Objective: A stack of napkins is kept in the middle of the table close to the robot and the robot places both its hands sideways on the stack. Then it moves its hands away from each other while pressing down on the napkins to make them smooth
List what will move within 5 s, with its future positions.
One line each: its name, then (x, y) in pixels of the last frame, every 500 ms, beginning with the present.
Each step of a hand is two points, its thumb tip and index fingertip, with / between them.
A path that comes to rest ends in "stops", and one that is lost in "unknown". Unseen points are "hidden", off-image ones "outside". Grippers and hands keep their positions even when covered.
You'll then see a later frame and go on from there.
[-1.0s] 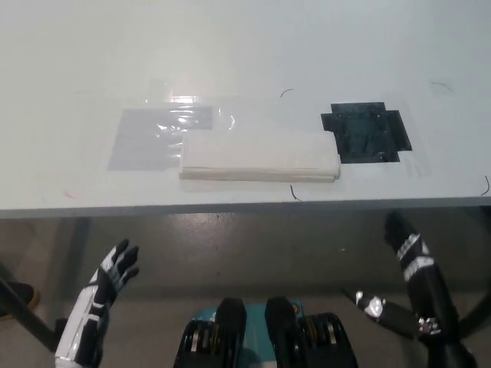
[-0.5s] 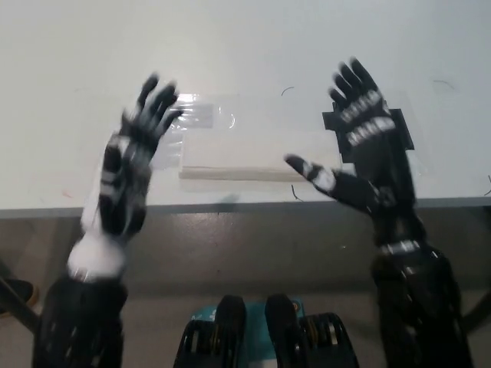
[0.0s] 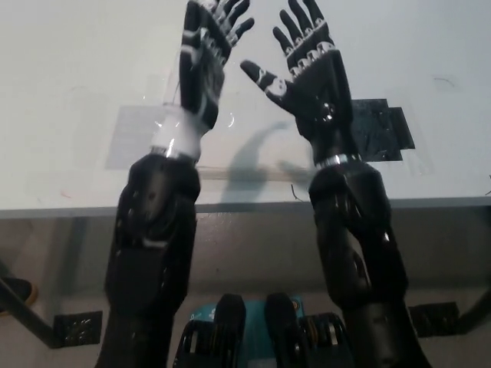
stack of white napkins: (260, 155) (260, 155) (260, 155) (260, 155) (255, 160) (243, 162) (213, 159) (194, 157) stops
left robot hand: (192, 2)/(220, 0) (216, 0)/(236, 0) (222, 26)/(239, 38) (228, 61)/(238, 76) (222, 72)/(230, 83) (199, 79)/(210, 88) (139, 83)/(156, 87) (45, 108)/(67, 105) (37, 138)/(64, 119) (64, 227)/(95, 190) (81, 292)/(114, 245)
right robot hand: (242, 64)/(302, 0) (245, 59)/(284, 4) (249, 86)/(282, 49) (249, 106)/(280, 91) (251, 118)/(278, 96) (270, 122)/(294, 92) (316, 123)/(339, 92) (364, 125)/(390, 90) (386, 151)/(427, 109) (376, 223)/(431, 161) (349, 291)/(410, 202)

